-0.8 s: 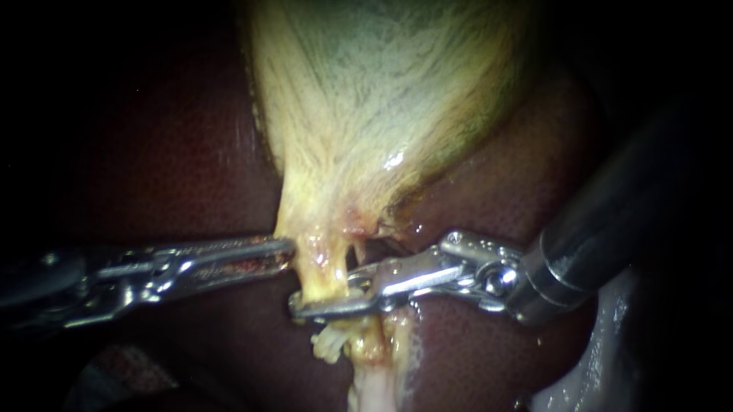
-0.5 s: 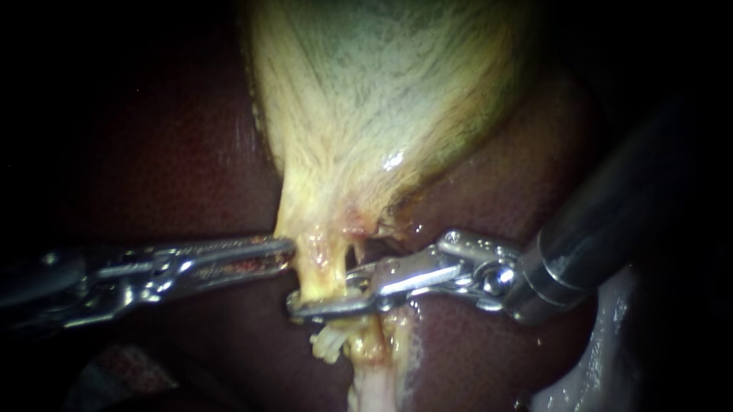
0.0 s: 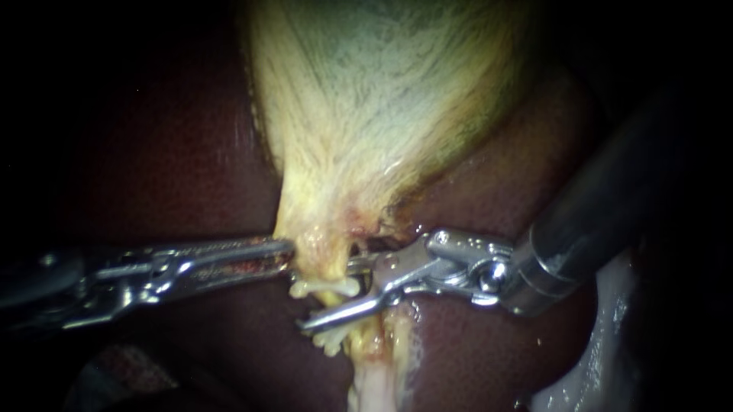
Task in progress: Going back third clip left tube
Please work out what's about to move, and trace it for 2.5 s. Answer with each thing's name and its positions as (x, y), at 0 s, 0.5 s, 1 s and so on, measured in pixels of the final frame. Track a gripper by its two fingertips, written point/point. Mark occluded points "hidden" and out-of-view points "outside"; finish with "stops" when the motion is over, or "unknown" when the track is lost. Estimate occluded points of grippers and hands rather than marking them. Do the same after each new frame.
white surgical clip: (324, 287) (326, 291) (327, 289) (337, 287) (354, 285) (359, 284)
yellowish duct tube: (328, 285) (329, 285) (329, 285) (339, 285) (356, 285) (362, 286)
left gripper: (294, 245)/(291, 263) (292, 247)/(290, 264) (292, 244)/(289, 261) (306, 241)/(302, 259) (332, 241)/(327, 260) (340, 241)/(336, 261)
right gripper: (299, 274)/(301, 327) (324, 260)/(331, 323) (396, 232)/(403, 298) (438, 217)/(447, 286) stops

